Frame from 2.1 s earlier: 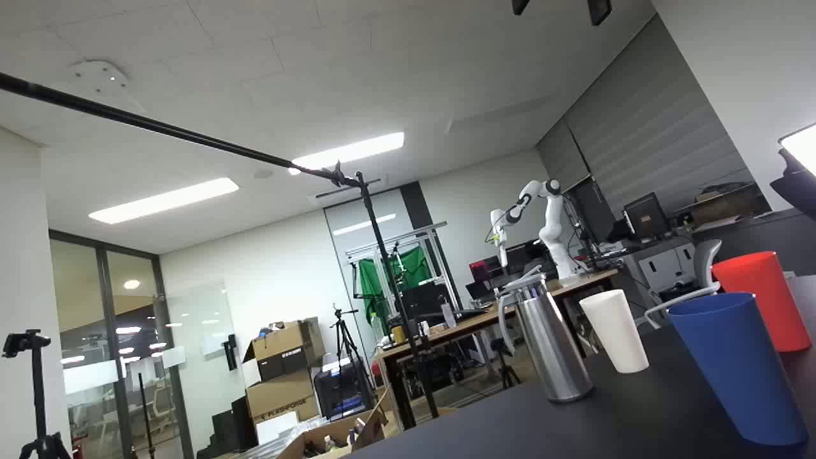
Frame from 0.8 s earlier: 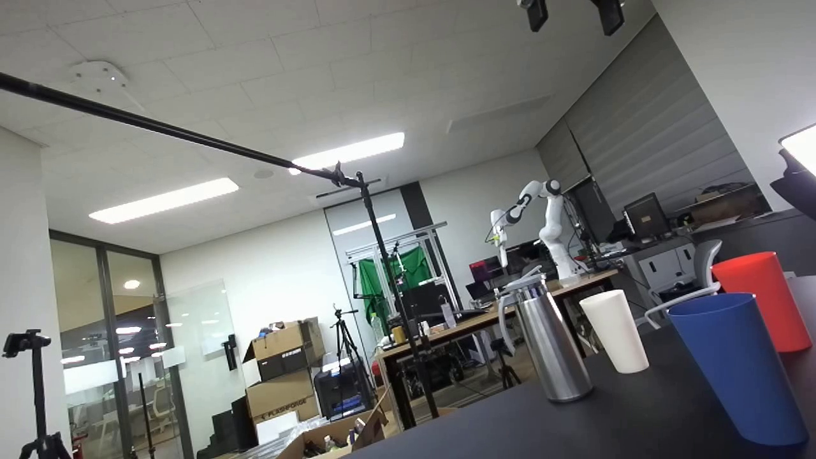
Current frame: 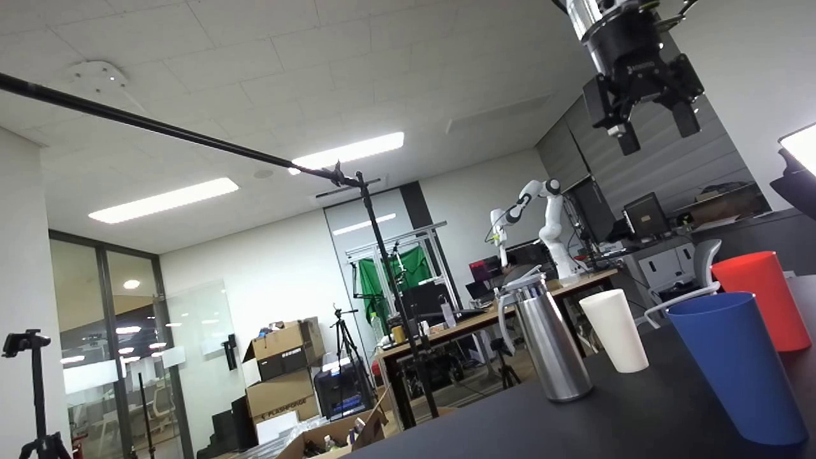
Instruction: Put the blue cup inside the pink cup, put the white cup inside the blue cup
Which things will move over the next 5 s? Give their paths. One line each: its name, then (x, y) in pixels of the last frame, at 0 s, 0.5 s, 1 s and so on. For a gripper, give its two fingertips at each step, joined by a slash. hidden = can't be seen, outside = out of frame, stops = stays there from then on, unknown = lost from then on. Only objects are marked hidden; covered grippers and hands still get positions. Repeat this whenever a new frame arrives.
blue cup: (739, 366) (739, 366) (739, 366) (739, 366) (739, 366) (739, 366) (739, 366) (720, 308) (701, 250) (695, 201) (704, 191)
gripper: (689, 135)/(636, 152) (693, 148)/(641, 165) (734, 177)/(682, 198) (781, 210)/(729, 235) (792, 242)/(740, 269) (782, 280)/(736, 305) (760, 313)/(740, 323) (711, 319)/(709, 319) (691, 232)/(690, 232) (703, 172)/(702, 172) (711, 161)/(710, 162)

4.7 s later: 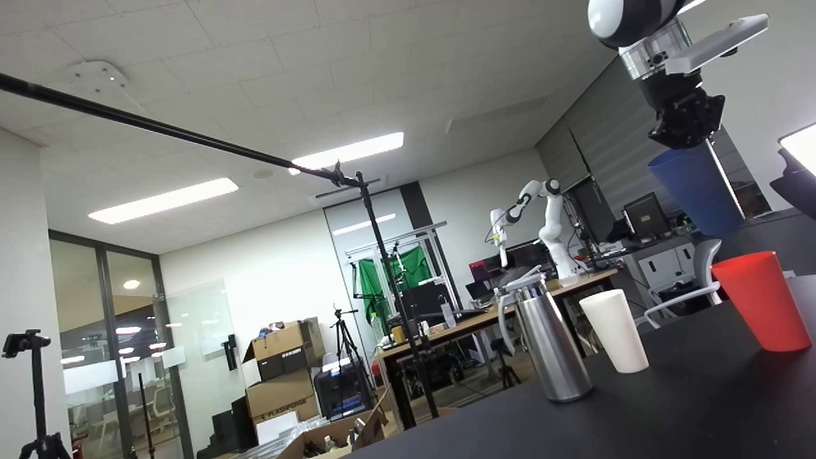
blue cup: (699, 187) (707, 194) (720, 224) (726, 246) (741, 266) (765, 280) (777, 291) stops
gripper: (706, 162)/(705, 163) (716, 170)/(714, 170) (726, 197)/(725, 198) (732, 217)/(730, 218) (746, 238)/(745, 238) (775, 246)/(770, 248) (765, 210)/(735, 222) (721, 190)/(677, 208) (727, 190)/(682, 208) (715, 195)/(671, 213) (649, 234)/(611, 249)

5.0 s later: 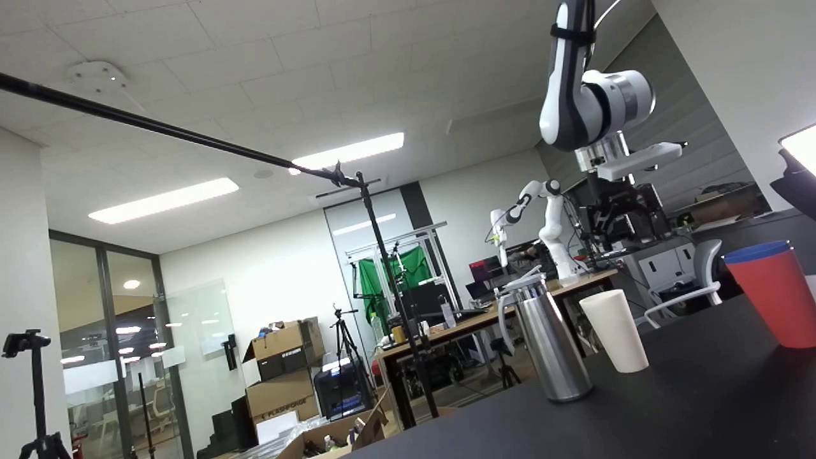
white cup: (616, 330) (616, 330) (615, 330) (610, 326) (613, 283) (641, 233) (668, 205) (676, 196) (695, 192) (708, 196) (717, 203)
gripper: (649, 234)/(611, 249) (618, 277)/(598, 285) (625, 296)/(600, 307) (613, 301)/(606, 304) (610, 258)/(609, 258) (644, 205)/(643, 205) (672, 180)/(671, 180) (678, 172)/(677, 172) (697, 168)/(696, 169) (711, 171)/(709, 172) (716, 178)/(715, 178)

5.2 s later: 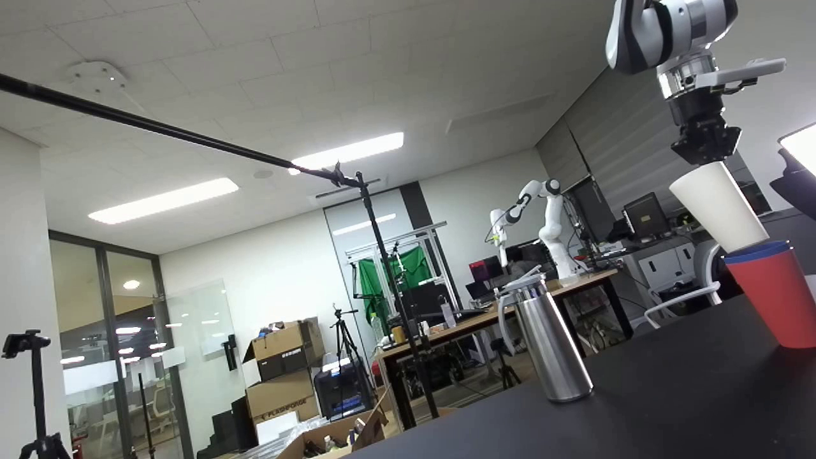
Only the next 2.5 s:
white cup: (720, 207) (725, 219) (731, 227) (742, 240) (753, 253) (763, 268)
gripper: (719, 181)/(718, 182) (725, 191)/(724, 192) (728, 198)/(727, 198) (738, 212)/(737, 212) (740, 227)/(739, 227) (751, 241)/(750, 241)

